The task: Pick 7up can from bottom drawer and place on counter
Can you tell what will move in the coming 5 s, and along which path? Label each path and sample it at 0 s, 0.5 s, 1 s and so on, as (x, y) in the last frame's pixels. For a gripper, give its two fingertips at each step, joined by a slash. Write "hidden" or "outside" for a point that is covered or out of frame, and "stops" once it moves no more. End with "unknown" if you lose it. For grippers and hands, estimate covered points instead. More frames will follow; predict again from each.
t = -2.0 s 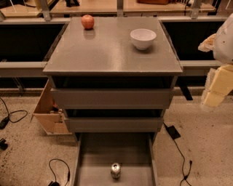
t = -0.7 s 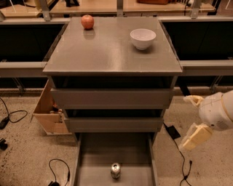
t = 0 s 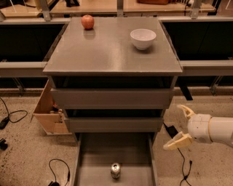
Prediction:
7up can: (115, 171) (115, 171) (115, 171) (115, 171) (115, 171) (115, 171) (115, 171) (115, 171) (115, 171) (115, 170) (120, 168)
robot gripper: (164, 147)/(178, 106) (161, 149)/(174, 110) (152, 153)/(163, 116) (143, 160)/(150, 125) (138, 165)/(144, 133) (131, 170)/(135, 139) (120, 179)/(120, 147) (115, 182)/(114, 154) (111, 181)/(110, 160) (110, 179)/(110, 162) (115, 175)/(115, 161)

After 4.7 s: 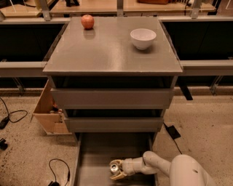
7up can: (115, 170) (123, 167) (128, 162) (129, 136) (131, 119) (128, 103) (116, 82) (102, 46) (103, 28) (107, 33) (104, 37)
robot gripper: (110, 178)/(110, 163) (117, 174)/(117, 159) (121, 167)/(122, 152) (120, 141)/(123, 125) (121, 123)/(125, 107) (117, 107)/(122, 91) (103, 85)/(110, 70) (87, 47)/(96, 32) (89, 27)/(99, 14) (95, 31)/(104, 21) (92, 34)/(101, 25)

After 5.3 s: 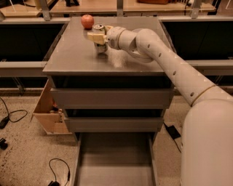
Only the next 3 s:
7up can: (100, 38) (91, 41) (91, 41) (92, 41) stops
robot gripper: (88, 36)/(96, 27) (79, 39)/(88, 30) (79, 39)/(88, 30) (79, 39)/(91, 29) (76, 42)/(95, 27) (74, 39)/(101, 20) (75, 28)/(103, 5)

